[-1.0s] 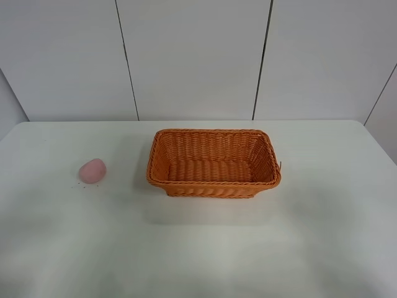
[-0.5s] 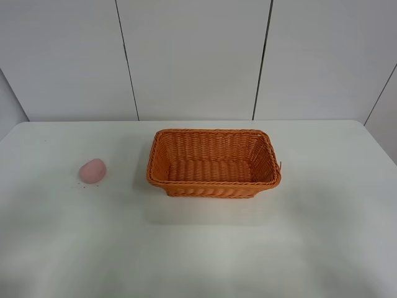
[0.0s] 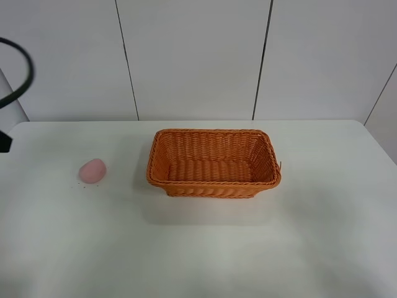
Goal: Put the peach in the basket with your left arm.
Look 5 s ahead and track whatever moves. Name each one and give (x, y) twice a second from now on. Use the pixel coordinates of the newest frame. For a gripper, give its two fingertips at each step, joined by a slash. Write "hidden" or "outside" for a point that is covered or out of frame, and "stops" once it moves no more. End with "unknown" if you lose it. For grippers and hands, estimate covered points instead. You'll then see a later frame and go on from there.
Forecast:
pink peach: (92, 171) (92, 171) (92, 171) (88, 167) (96, 145) (150, 129) (193, 148) (203, 169) (202, 173) stops
black robot gripper: outside (49, 143)/(81, 144) (76, 164)/(102, 164) (78, 167)/(99, 169) (86, 142)/(99, 147) (140, 125)/(152, 132) (186, 143)/(196, 151) (188, 138)/(210, 150) (155, 115)/(182, 125) (108, 109)/(135, 114) (76, 110)/(104, 112)

